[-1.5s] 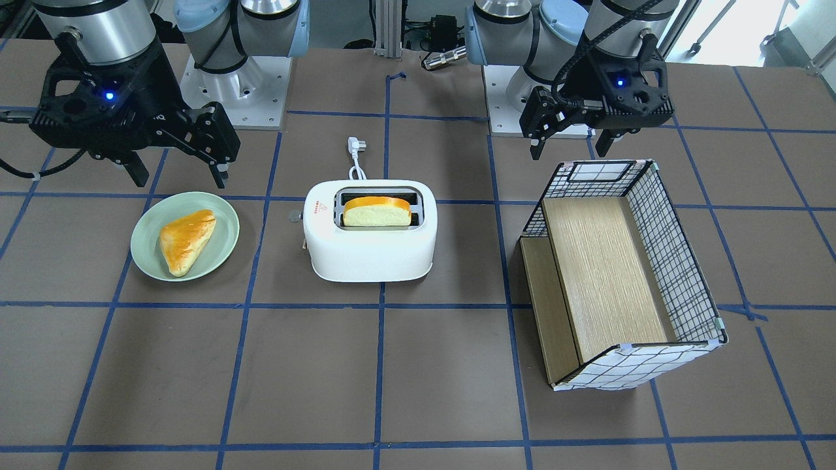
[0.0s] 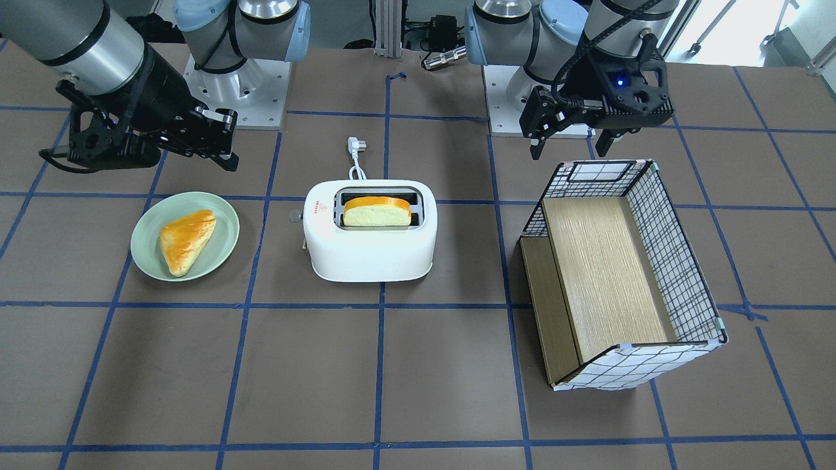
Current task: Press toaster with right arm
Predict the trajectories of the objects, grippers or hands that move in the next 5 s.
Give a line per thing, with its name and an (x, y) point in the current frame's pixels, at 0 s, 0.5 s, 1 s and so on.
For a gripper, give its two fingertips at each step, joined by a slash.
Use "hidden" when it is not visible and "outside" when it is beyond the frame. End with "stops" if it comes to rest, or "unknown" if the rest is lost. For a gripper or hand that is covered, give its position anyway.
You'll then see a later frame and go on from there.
robot's right gripper: (236, 167)/(236, 167) (271, 185)/(270, 185) (289, 206)/(289, 206) (294, 217)/(294, 217) (295, 222)/(295, 222) (297, 231)/(296, 231) (298, 235)/(298, 235) (286, 230)/(286, 230) (234, 203)/(234, 203) (171, 169)/(169, 169) (186, 185)/(130, 181)

